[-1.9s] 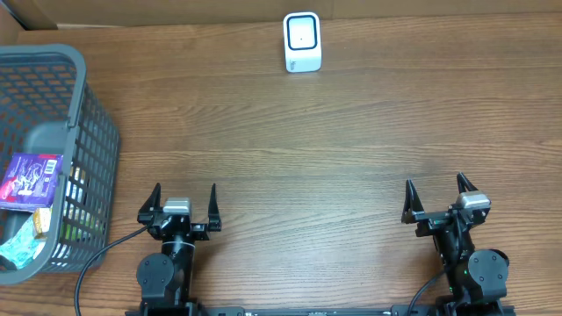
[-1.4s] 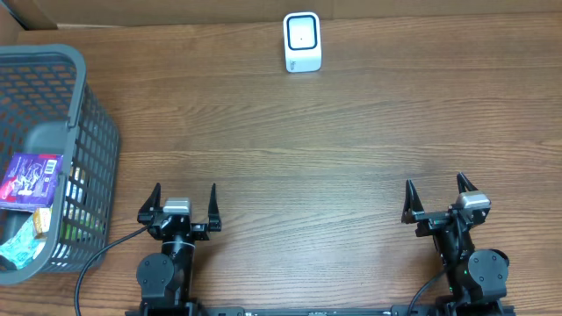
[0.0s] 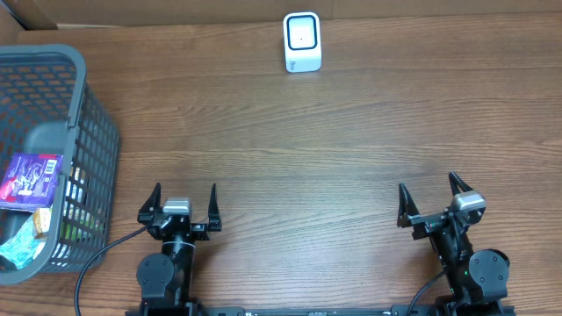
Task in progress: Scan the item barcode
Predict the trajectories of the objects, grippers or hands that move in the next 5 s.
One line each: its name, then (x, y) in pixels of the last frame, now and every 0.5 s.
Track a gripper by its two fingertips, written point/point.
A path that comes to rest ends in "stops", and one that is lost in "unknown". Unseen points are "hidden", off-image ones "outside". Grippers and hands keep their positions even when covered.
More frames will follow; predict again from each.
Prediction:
robot's left gripper: (163, 185)/(211, 186) (162, 188)/(211, 190) (155, 173)/(208, 179) (146, 158)/(202, 162) (149, 130)/(205, 134) (89, 149)/(141, 120) (2, 213)/(29, 156) (27, 232)/(44, 181) (47, 235)/(64, 190) (59, 225)/(67, 206) (53, 211)/(53, 210)
robot's right gripper: (400, 185)/(446, 174) (387, 193)/(429, 174) (384, 176)/(427, 150) (375, 154)/(414, 134) (373, 147)/(411, 129) (372, 151)/(409, 133) (369, 152)/(405, 138) stops

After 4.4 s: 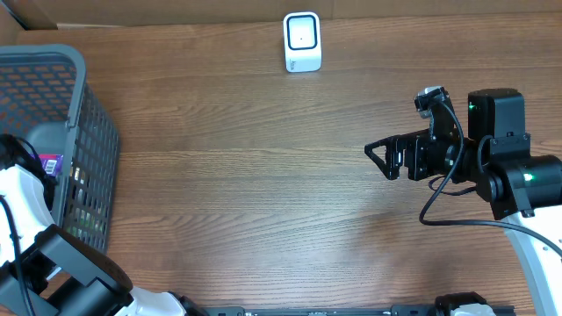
green snack pouch: (63, 221) (63, 221) (53, 205) (51, 111) (151, 93) (268, 140) (292, 147) stops
robot's left gripper: (58, 232)/(70, 202) (59, 216)/(59, 215) (38, 196)/(38, 196) (6, 106)/(6, 106) (161, 84)/(162, 84) (277, 137)/(277, 137) (292, 152)/(301, 149) (174, 88)/(201, 74) outside/(20, 141) outside/(5, 171) (19, 200)/(42, 171)

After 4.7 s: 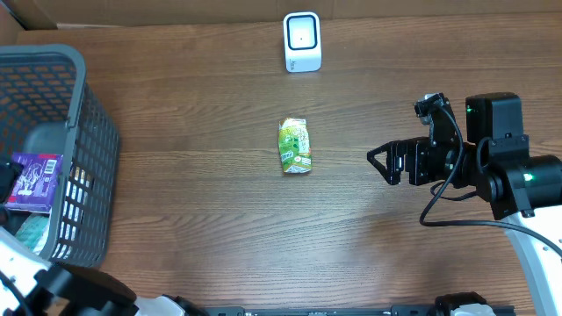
white tube with gold cap: (63, 212) (63, 212) (63, 212) (63, 214) (63, 216) (51, 195) (24, 151) (98, 114) (234, 128) (267, 167) (264, 165)
purple and pink pack: (31, 181) (31, 181) (31, 181) (31, 179) (31, 177) (25, 176) (18, 178) (17, 193) stops
teal wipes packet: (24, 241) hidden hidden hidden hidden (38, 241) stops
robot's left gripper: outside/(16, 169) (28, 205)/(54, 174) (52, 215)/(84, 186) (57, 216)/(82, 197) (74, 199)/(75, 198) (51, 182)/(51, 181) outside (70, 26)/(70, 26) (232, 94)/(233, 94) (263, 142)/(265, 142) (243, 129)/(262, 124)

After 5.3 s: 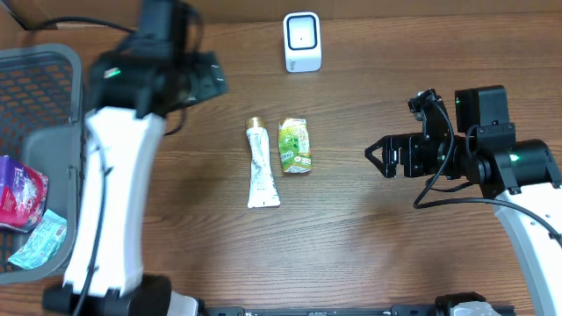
purple and pink pack: (17, 194) hidden (17, 194) (17, 194) (17, 194) (17, 194) (17, 194) (17, 194) (18, 193) (26, 187) (26, 165)
robot's left gripper: (176, 95)/(216, 79) (46, 137)/(90, 102) outside/(12, 139) outside/(10, 148) outside outside/(19, 152) outside/(28, 157) outside/(21, 153) outside/(29, 172) (16, 181)/(18, 180) (16, 152)/(16, 152)

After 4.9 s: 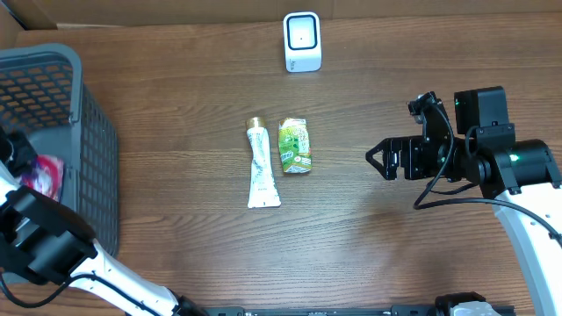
green snack pouch: (295, 146) (295, 146) (295, 146) (295, 146) (304, 146) (313, 146) stops
white tube with gold cap: (262, 164) (262, 164) (262, 164) (262, 164) (276, 166) (292, 168) stops
purple and pink pack: (32, 183) (1, 97) (97, 76) (195, 131) (228, 151) (251, 166) (246, 163) stops
robot's left gripper: (24, 167)/(24, 167) outside (103, 74)/(103, 74) (200, 120)/(200, 120) (231, 138)/(232, 138) (237, 155)/(250, 148) (198, 91)/(223, 84) (116, 89)/(155, 78) outside outside outside

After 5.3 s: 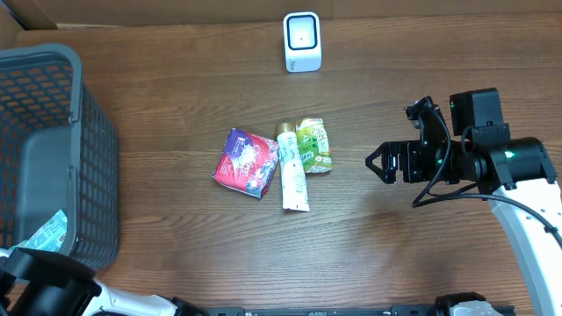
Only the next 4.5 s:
teal wipes packet: (39, 240) (39, 240) (39, 240) (39, 240) (31, 209) (23, 178) (115, 157) (208, 136) (294, 124) (340, 157)
robot's left gripper: outside (11, 256)/(22, 211) (39, 263)/(48, 221) (52, 260)/(59, 225) (56, 234)/(56, 232) (29, 175)/(29, 173) (29, 66)/(31, 64) (219, 102)/(222, 102) (299, 131)/(301, 131) (342, 159)/(372, 161)

